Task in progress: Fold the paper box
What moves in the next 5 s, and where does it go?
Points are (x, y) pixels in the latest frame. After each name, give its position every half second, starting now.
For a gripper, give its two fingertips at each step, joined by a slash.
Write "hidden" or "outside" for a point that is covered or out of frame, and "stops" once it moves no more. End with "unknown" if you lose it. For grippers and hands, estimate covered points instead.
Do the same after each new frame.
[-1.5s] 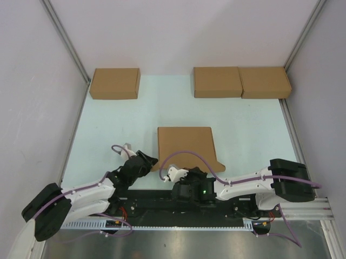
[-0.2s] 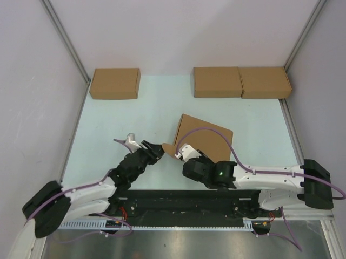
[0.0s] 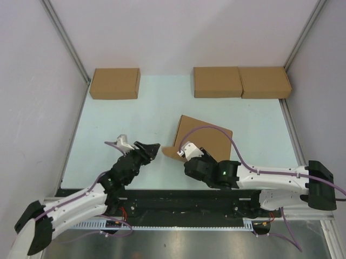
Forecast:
brown paper box with tabbed lid: (201, 143) (201, 146) (201, 149) (200, 143) (198, 138) (195, 133) stops
robot's left gripper: (153, 147)/(158, 144) (144, 149)/(151, 145) (158, 150)/(166, 147) (161, 152)/(171, 150) (167, 143)/(177, 140) (160, 128)/(169, 124) (158, 141)/(168, 137) (160, 144)/(170, 140) (153, 131)/(167, 125) (161, 129)/(173, 124) (168, 132)/(174, 129)
robot's right gripper: (198, 166)/(206, 159) (206, 151)/(219, 146) (220, 153)/(234, 153) (222, 161)/(236, 163) (217, 149)/(231, 152) (218, 136)/(231, 138) (216, 147)/(230, 147) (213, 147)/(226, 147) (219, 134)/(233, 136) (212, 127)/(223, 129) (213, 129)/(221, 131)

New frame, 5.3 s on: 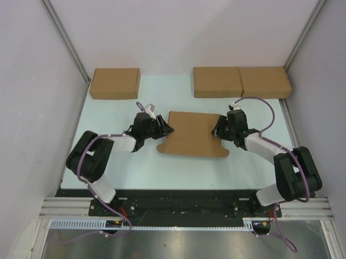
robot's left gripper: (167, 132)/(173, 130) (164, 132)/(171, 129) (160, 123)/(170, 121) (161, 136)/(172, 134) stops
robot's right gripper: (213, 133)/(220, 135) (213, 136)/(223, 139) (217, 141)/(230, 142) (210, 154)/(225, 153) (210, 156)/(225, 155) (211, 150)/(229, 149) (212, 150)/(228, 152) (211, 150)/(225, 153) (208, 150)/(221, 154) (205, 152)/(218, 156) (204, 153)/(215, 158)

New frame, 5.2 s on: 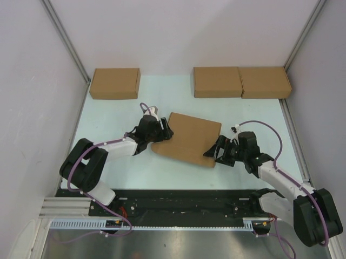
robot's left gripper: (162, 135)/(172, 133) (162, 135)/(172, 133) (162, 135)/(172, 133) (161, 134)/(171, 132) (161, 134)/(172, 132) (165, 135)/(175, 133) (165, 136)/(176, 134) (165, 135)/(176, 133) (165, 136)/(176, 134) (168, 138)/(179, 136) (169, 139)/(180, 138)
robot's right gripper: (204, 154)/(215, 160) (202, 158)/(214, 163) (199, 157)/(209, 164) (195, 157)/(205, 164) (197, 155)/(207, 162) (202, 154)/(212, 160) (201, 156)/(211, 162) (199, 156)/(209, 164) (199, 159)/(209, 166) (205, 158)/(218, 162) (208, 157)/(222, 160)

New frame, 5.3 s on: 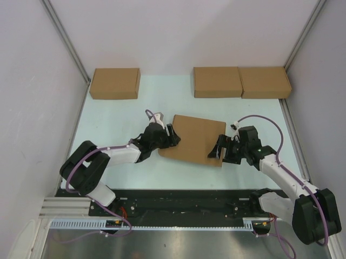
robot's left gripper: (169, 141)/(180, 139) (167, 142)/(178, 140) (161, 144)/(172, 141) (157, 151)/(168, 148) (160, 154)/(168, 152) (162, 153)/(168, 152) (163, 157)/(169, 156) (165, 157)/(169, 155) (166, 157)/(170, 155) (164, 154)/(168, 153) (164, 154)/(169, 153)

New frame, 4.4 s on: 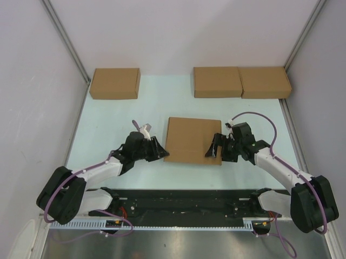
brown paper box with tabbed lid: (194, 141) (194, 141) (194, 140) (194, 140) (193, 140) (192, 140) (192, 140) (194, 138) (198, 129) (201, 117) (201, 112)
robot's left gripper: (164, 155)/(168, 154) (164, 154)/(169, 153) (164, 155)/(169, 153) (164, 155)/(169, 154) (164, 155)/(169, 154) (164, 155)/(169, 154) (163, 156)/(169, 154) (166, 153)/(172, 151) (171, 140)/(178, 138) (174, 127)/(180, 124) (175, 122)/(181, 120)
robot's right gripper: (206, 155)/(219, 159) (206, 156)/(221, 158) (207, 157)/(222, 159) (209, 160)/(224, 161) (208, 159)/(221, 161) (209, 158)/(220, 160) (209, 157)/(220, 159) (209, 155)/(220, 158) (212, 147)/(222, 151) (213, 133)/(223, 138) (215, 125)/(224, 130)

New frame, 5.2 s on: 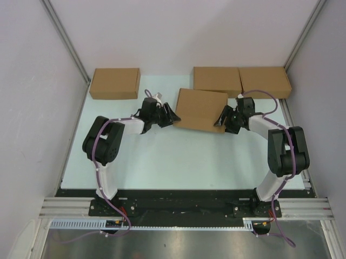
robot's left gripper: (175, 122)/(180, 119) (174, 123)/(180, 120) (172, 122)/(178, 119) (170, 122)/(176, 119) (168, 127)/(175, 124) (165, 121)/(173, 118) (166, 122)/(174, 118) (167, 123)/(175, 120) (162, 114)/(170, 111) (166, 113)/(174, 110) (168, 115)/(176, 112)
robot's right gripper: (215, 125)/(224, 130) (215, 123)/(224, 128) (215, 124)/(224, 128) (216, 123)/(225, 127) (215, 123)/(224, 127) (215, 118)/(228, 124) (213, 120)/(225, 125) (208, 122)/(219, 127) (210, 122)/(224, 126) stops

